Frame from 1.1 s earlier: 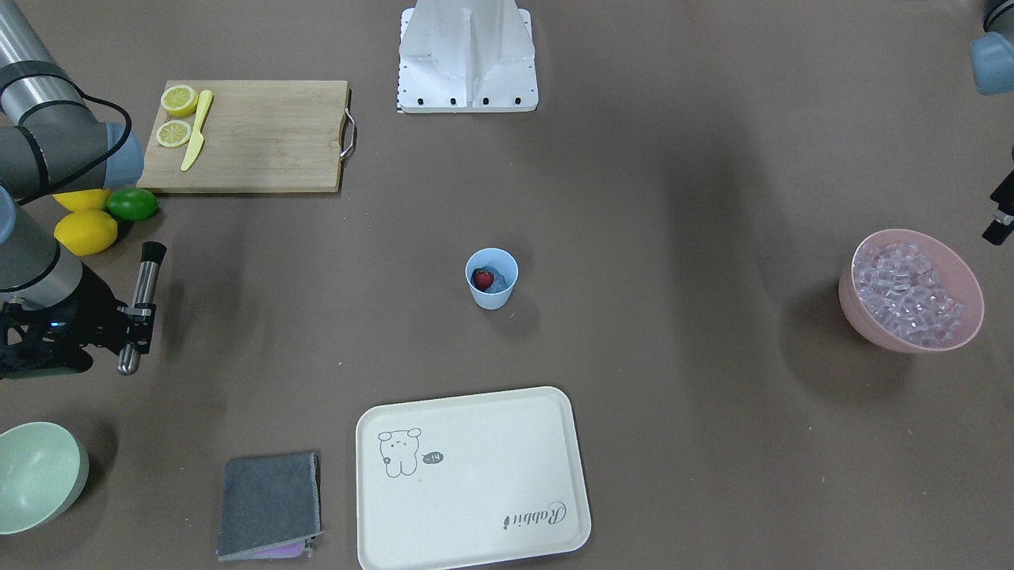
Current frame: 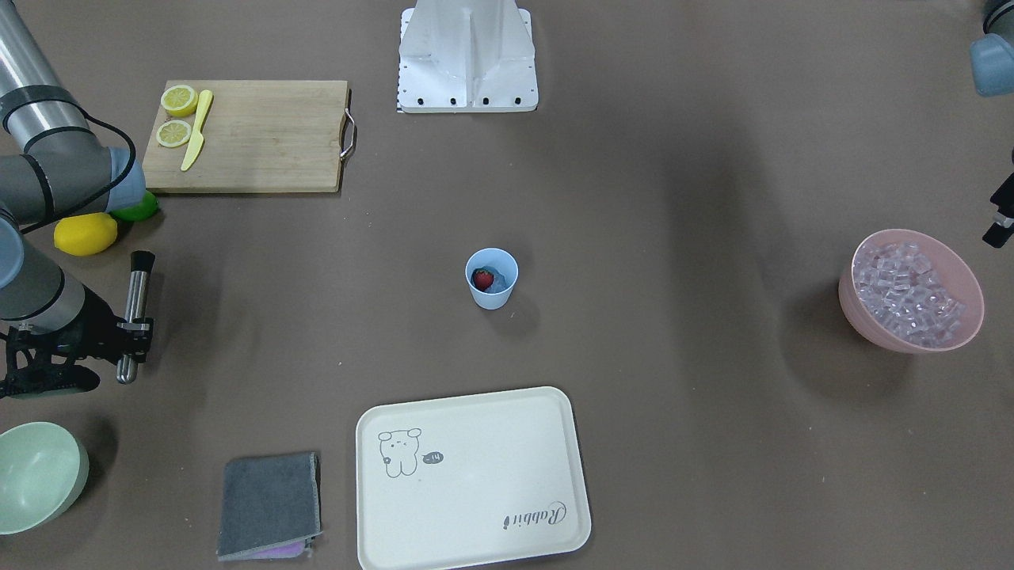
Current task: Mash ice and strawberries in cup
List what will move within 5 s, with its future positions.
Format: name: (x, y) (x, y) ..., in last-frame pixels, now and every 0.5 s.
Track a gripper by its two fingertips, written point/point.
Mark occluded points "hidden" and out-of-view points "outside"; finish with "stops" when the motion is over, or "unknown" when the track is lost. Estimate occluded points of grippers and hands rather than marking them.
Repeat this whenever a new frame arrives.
robot's left gripper: outside/(992, 246) outside/(992, 248) outside/(993, 250) outside/(992, 252) outside/(991, 251) outside/(990, 251) outside/(1002, 253) outside outside outside outside
robot's right gripper: (144, 358)/(124, 360) (141, 360)/(121, 361) (141, 363)/(121, 364) (153, 366)/(108, 369) (115, 357)/(48, 359) outside outside outside outside outside outside

